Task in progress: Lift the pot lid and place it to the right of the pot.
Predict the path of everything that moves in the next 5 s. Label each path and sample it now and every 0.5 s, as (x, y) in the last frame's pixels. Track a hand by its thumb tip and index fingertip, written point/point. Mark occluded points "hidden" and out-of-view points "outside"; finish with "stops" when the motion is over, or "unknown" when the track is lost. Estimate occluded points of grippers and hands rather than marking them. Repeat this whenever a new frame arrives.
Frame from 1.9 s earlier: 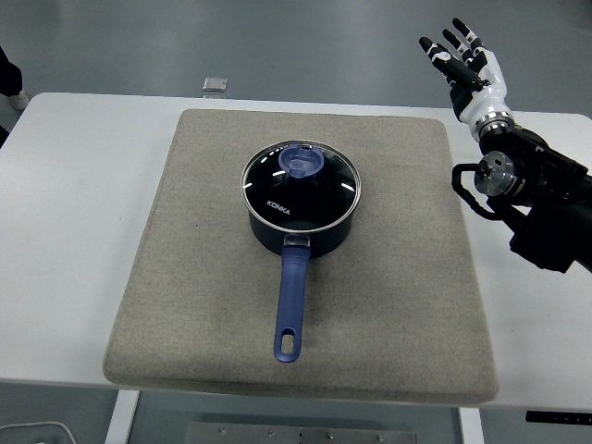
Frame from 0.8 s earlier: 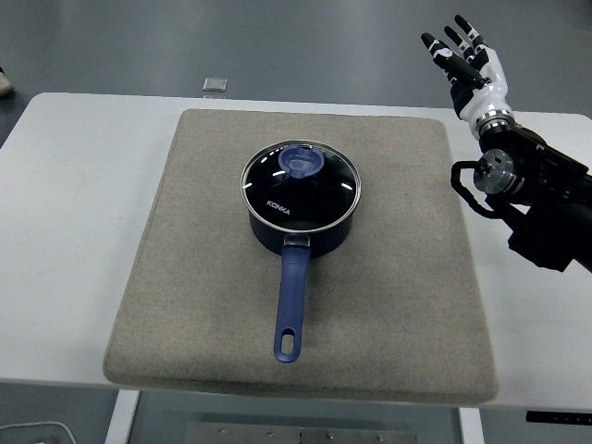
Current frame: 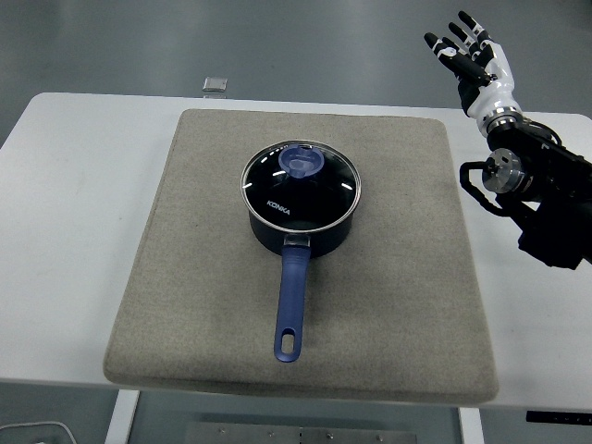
white and black robot hand: (426, 35)/(461, 13) (400, 36)/(422, 0) (367, 30)/(372, 0) (329, 68)/(310, 9) (302, 123)/(262, 58) (294, 164)/(235, 102) (310, 179)/(241, 131) (314, 184)/(245, 138) (319, 182)/(251, 137) (322, 182)/(255, 137) (325, 181)/(258, 138)

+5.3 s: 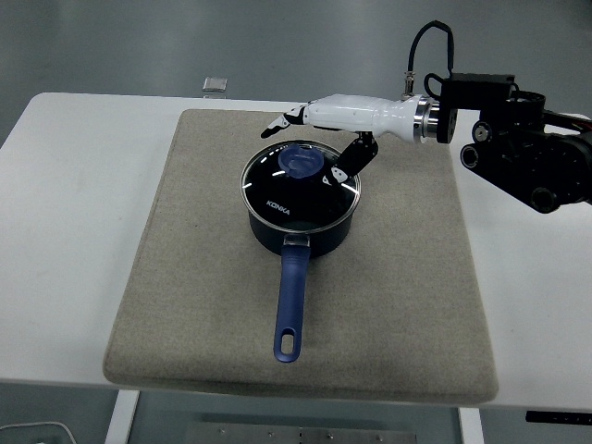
white and black robot hand: (327, 180)/(262, 136) (329, 182)/(263, 138) (327, 185)/(262, 142) (322, 185)/(266, 152) (309, 184)/(271, 164) (296, 180)/(269, 168) (289, 172)/(266, 166) (286, 160)/(265, 159) (287, 150)/(267, 150) (295, 160)/(252, 138) (303, 175)/(235, 126)

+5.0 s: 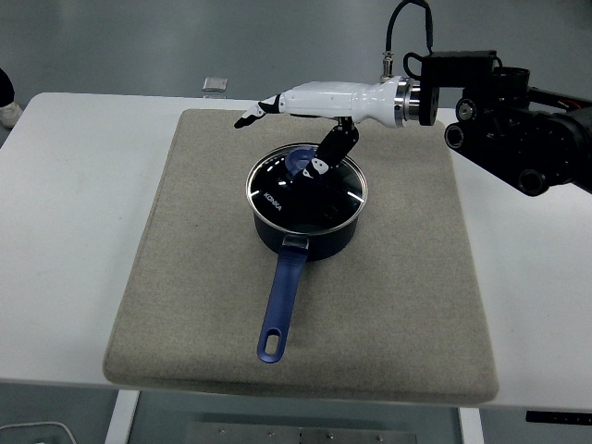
white and black robot hand: (303, 175)/(235, 126) (303, 180)/(232, 136) (313, 190)/(240, 153) (319, 186)/(250, 149) (320, 186)/(254, 152) (325, 184)/(259, 152) (331, 183)/(267, 150) (330, 184)/(273, 150) (329, 183)/(274, 149) (328, 186)/(276, 155) (326, 187)/(277, 159)

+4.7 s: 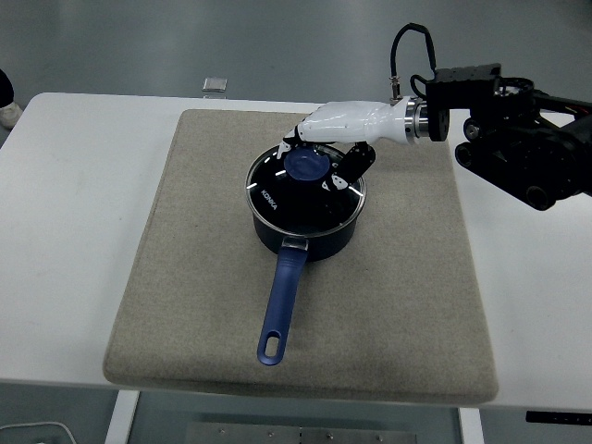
glass pot lid with blue knob: (305, 190) (304, 190) (298, 183) (295, 174) (303, 144) (319, 105) (357, 95) (387, 106) (406, 118) (419, 134) (424, 157)
white and black robot hand: (327, 187)/(278, 158) (326, 187)/(276, 159) (321, 178)/(272, 152) (319, 168)/(270, 143) (315, 140)/(279, 119) (329, 102)/(299, 77) (364, 92)/(338, 67) (394, 105)/(371, 80) (411, 116)/(389, 92) (423, 133)/(403, 110) (428, 155)/(408, 134)

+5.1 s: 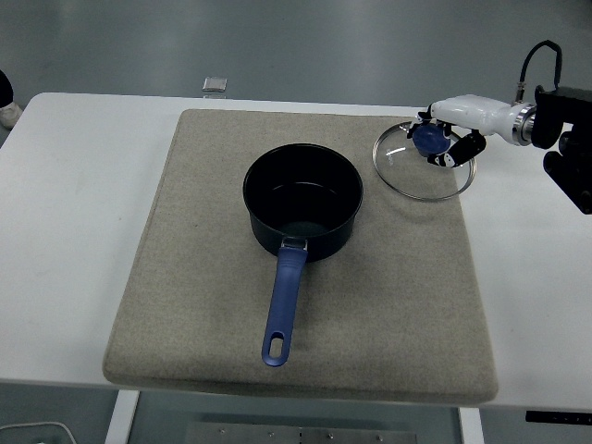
glass pot lid with blue knob: (425, 161) (418, 165) (416, 168) (413, 170) stops
white and black robot hand: (428, 159)/(408, 138) (423, 162)/(403, 141) (421, 166)/(401, 145) (420, 169)/(398, 141) (426, 171)/(399, 132) (436, 151)/(408, 112) (429, 138)/(401, 95) (392, 98)/(372, 41) (381, 7)/(387, 0) (395, 2)/(415, 0) (402, 8)/(428, 0)

